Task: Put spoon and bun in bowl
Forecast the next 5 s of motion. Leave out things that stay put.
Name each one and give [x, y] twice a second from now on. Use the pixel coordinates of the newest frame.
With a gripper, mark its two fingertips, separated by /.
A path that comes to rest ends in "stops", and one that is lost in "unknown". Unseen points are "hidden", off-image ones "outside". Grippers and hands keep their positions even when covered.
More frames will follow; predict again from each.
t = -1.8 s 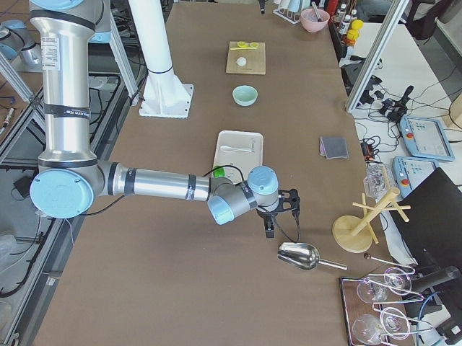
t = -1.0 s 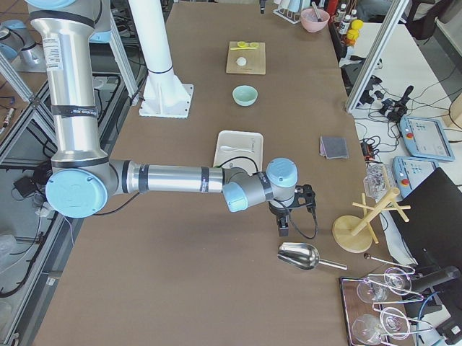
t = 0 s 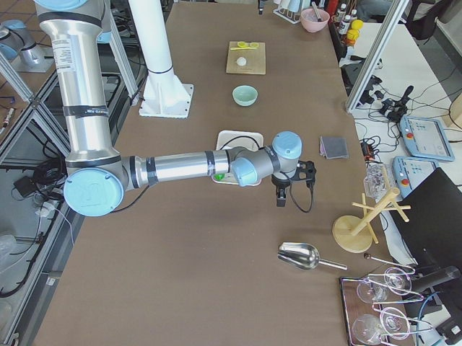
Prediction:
white spoon: [235, 149] [235, 149] [235, 149] [235, 149] [235, 146] [235, 142] [239, 121] [243, 105] [247, 96] stops
right gripper: [281, 207]/[281, 204] [268, 190]/[268, 187] [255, 173]/[255, 169] [242, 156]/[242, 152] [241, 151]/[241, 147] [240, 146]/[240, 143] [243, 125]/[244, 123] [246, 109]/[248, 107] [249, 99]/[251, 97] [250, 99]/[252, 97] [251, 103]/[254, 101]
left gripper: [259, 14]/[262, 14] [260, 15]/[263, 15] [260, 15]/[263, 15] [261, 16]/[263, 16] [262, 18]/[265, 18] [263, 21]/[266, 21] [260, 37]/[262, 37] [257, 47]/[260, 47] [253, 53]/[257, 53] [246, 58]/[252, 58] [240, 61]/[247, 61]

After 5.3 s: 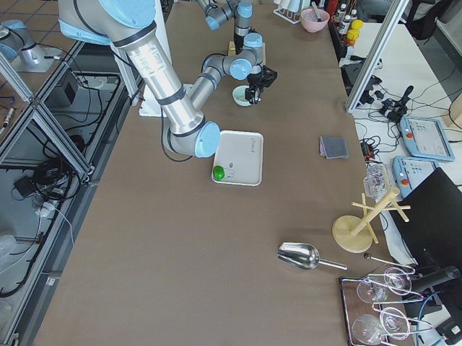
right gripper: [251, 105]/[256, 103] [253, 109]/[257, 107] [254, 113]/[258, 112] [255, 117]/[259, 116] [257, 123]/[260, 122] [263, 138]/[267, 137] [274, 160]/[277, 159] [283, 183]/[286, 183] [287, 210]/[294, 210] [292, 233]/[300, 233] [292, 233]/[301, 233]
left gripper: [238, 62]/[244, 62] [237, 65]/[244, 65] [237, 67]/[243, 67] [237, 70]/[243, 70] [234, 79]/[240, 79] [240, 71]/[246, 71] [253, 50]/[257, 50] [261, 32]/[263, 32] [259, 21]/[261, 21] [257, 11]/[259, 11] [258, 11]/[261, 11]

